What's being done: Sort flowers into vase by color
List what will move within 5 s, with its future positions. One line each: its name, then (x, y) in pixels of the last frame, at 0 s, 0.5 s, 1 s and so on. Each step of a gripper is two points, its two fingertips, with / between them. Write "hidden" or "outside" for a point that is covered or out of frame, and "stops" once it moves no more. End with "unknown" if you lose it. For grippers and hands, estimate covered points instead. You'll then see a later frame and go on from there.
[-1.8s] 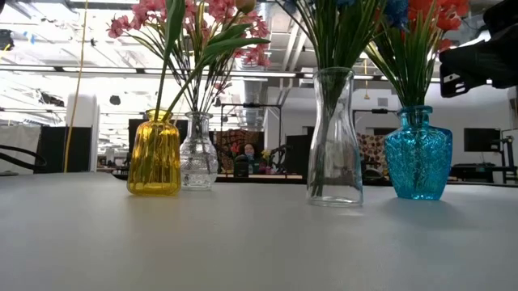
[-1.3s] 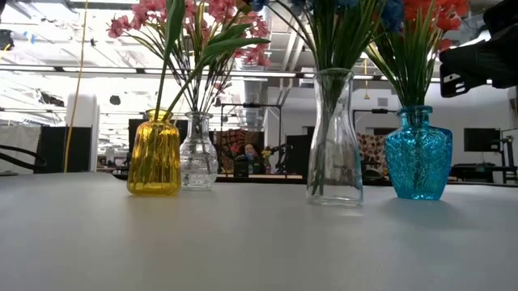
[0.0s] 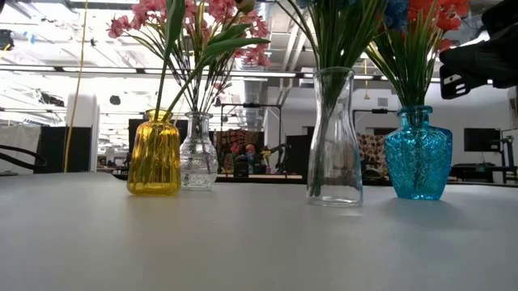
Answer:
tall smooth clear glass vase: (334, 138) (334, 138) (334, 138) (333, 138) (332, 138) (326, 137) (312, 136) (301, 136) (293, 136) (287, 136) (257, 136)
blue flower bouquet: (336, 53) (336, 53) (336, 53) (335, 53) (334, 53) (329, 53) (320, 52) (308, 43) (301, 43) (296, 46) (275, 51)
robot's left gripper: outside outside outside outside outside (317, 21)/(318, 20) (320, 30)/(325, 26) outside (296, 5)/outside (294, 8)/outside (273, 6)/outside

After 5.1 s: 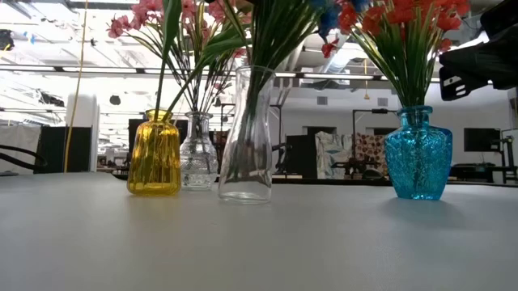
robot's right gripper: (440, 65)/(438, 66) (440, 65)/(438, 67) (440, 65)/(438, 67) (440, 65)/(438, 66) (448, 14)/(445, 16) outside/(455, 5) outside outside outside/(408, 24) (336, 63)/(345, 76) (274, 88)/(291, 100)

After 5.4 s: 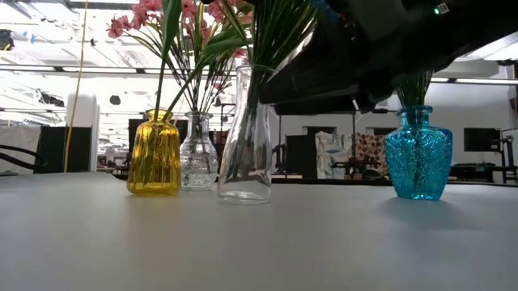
blue flower bouquet: (269, 52) (269, 52) (269, 52) (269, 52) (268, 52) (266, 51) (265, 50) (261, 49) (260, 49) (258, 48) (256, 47)
robot's right gripper: (263, 97)/(279, 109) (255, 93)/(271, 110) (252, 95)/(267, 112) (247, 94)/(266, 119) (272, 70)/(304, 87) (249, 92)/(281, 107) (243, 83)/(275, 100) (235, 83)/(267, 105) (237, 87)/(265, 105) (239, 90)/(262, 104) (241, 76)/(264, 92)

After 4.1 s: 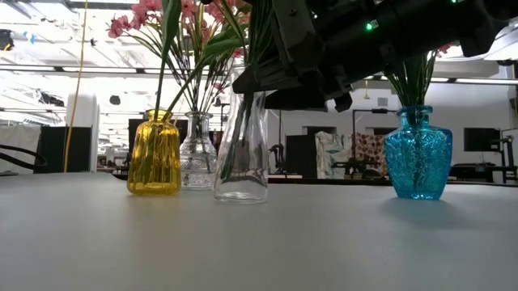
tall smooth clear glass vase: (244, 136) (242, 136) (240, 135) (235, 135) (217, 133) (212, 133) (207, 133) (194, 134) (185, 134) stops
blue flower bouquet: (260, 49) (258, 48) (255, 47) (252, 47) (242, 46) (239, 45) (230, 46) (213, 46) (204, 47) stops
tulip stem with green leaf: (166, 50) (166, 50) (166, 50) (166, 50) (167, 50) (166, 50) (160, 50) (147, 50) (142, 50) stops
robot's left gripper: (271, 5)/outside (271, 5)/outside (271, 5)/outside (271, 5)/outside (271, 4)/outside (271, 5)/outside outside outside outside outside outside
robot's right gripper: (237, 88)/(264, 105) (239, 90)/(262, 104) (245, 70)/(267, 84) (238, 69)/(256, 81) (227, 71)/(246, 87) (225, 72)/(247, 92) (222, 71)/(242, 90) stops

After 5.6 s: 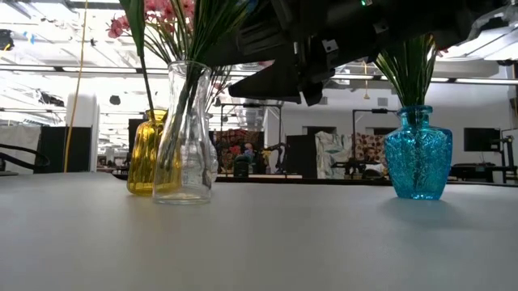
blue flower bouquet: (204, 47) (204, 47) (203, 47) (201, 46) (200, 46) (200, 46) (200, 46) (199, 45) (196, 45) stops
robot's right gripper: (211, 61)/(234, 92) (211, 56)/(236, 94) (194, 86)/(222, 112) (175, 65)/(207, 91) (173, 77)/(205, 100) (173, 76)/(205, 100) (177, 79)/(201, 97) (177, 73)/(202, 91) (178, 71)/(203, 90) (170, 75)/(192, 96) (169, 73)/(190, 93)

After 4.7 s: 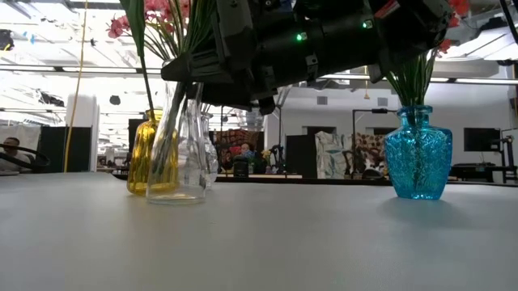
tall smooth clear glass vase: (179, 134) (179, 134) (167, 132) (171, 129) (208, 125) (226, 127) (229, 125) (231, 121) (254, 126) (276, 130) (292, 131)
blue flower bouquet: (193, 44) (193, 44) (183, 40) (183, 36) (205, 30) (213, 33) (215, 31) (219, 28) (243, 33) (265, 37) (282, 39)
robot's right gripper: (170, 75)/(191, 95) (168, 72)/(189, 92) (125, 80)/(153, 97) (139, 85)/(160, 95) (177, 84)/(198, 92) (190, 89)/(211, 94) (192, 87)/(213, 93) (193, 82)/(215, 91) (215, 97)/(237, 106) (244, 96)/(264, 100) (285, 101)/(303, 109)

